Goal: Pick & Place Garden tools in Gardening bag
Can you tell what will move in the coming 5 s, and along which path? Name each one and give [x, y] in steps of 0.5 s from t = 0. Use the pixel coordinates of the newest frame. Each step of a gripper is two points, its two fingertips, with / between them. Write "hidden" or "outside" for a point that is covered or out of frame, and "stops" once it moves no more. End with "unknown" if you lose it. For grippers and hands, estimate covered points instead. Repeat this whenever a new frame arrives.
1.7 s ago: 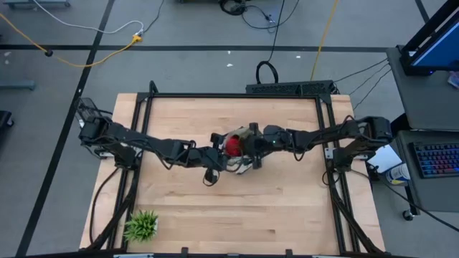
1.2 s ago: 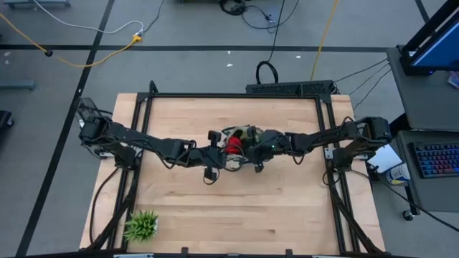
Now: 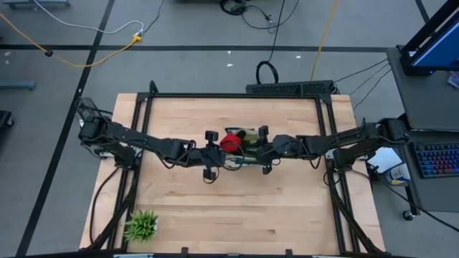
robot's left gripper: [226, 151]/[225, 154] [224, 154]/[223, 158] [212, 152]/[212, 157] [197, 148]/[197, 148] [176, 138]/[176, 139] [166, 144]/[166, 144] [159, 145]/[159, 146] [160, 148]/[160, 148] [169, 153]/[169, 153] [174, 153]/[174, 153] [179, 152]/[179, 152]
robot's right gripper: [245, 151]/[245, 147] [247, 151]/[247, 146] [252, 146]/[252, 144] [256, 141]/[256, 141] [265, 139]/[265, 139] [271, 138]/[271, 138] [279, 139]/[279, 139] [287, 140]/[287, 140] [290, 140]/[290, 140] stops

